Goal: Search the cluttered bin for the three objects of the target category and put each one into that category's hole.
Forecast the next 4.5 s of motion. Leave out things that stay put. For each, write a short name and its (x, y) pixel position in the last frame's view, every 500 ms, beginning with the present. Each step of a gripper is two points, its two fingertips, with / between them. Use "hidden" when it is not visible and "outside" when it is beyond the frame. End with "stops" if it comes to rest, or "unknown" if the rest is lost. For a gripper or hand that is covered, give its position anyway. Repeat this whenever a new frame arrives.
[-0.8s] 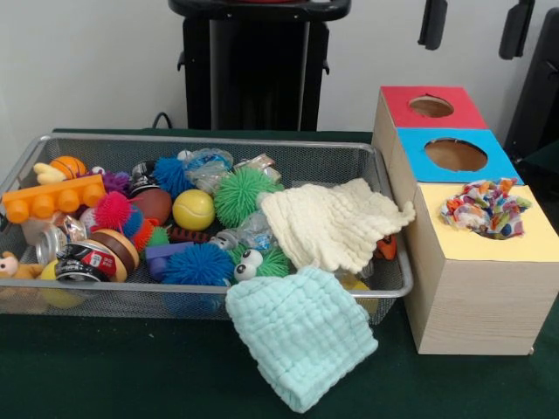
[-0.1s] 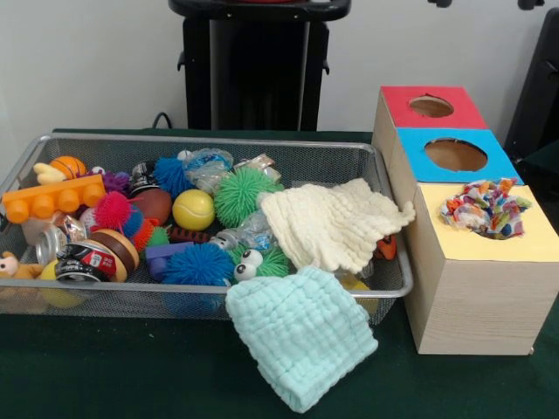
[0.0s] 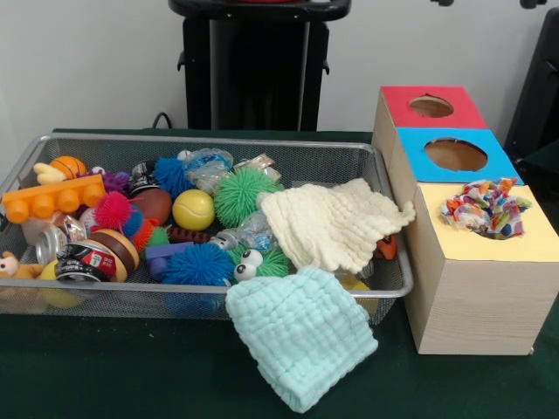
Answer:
gripper: (509, 2)/(444, 0) (534, 17)/(471, 15) (547, 55)/(486, 53) (548, 81)/(491, 79) (554, 95)/(499, 94) (539, 133)/(487, 133) (471, 158)/(422, 158) (490, 179)/(446, 178) (533, 187)/(533, 187) (531, 188)/(531, 188)

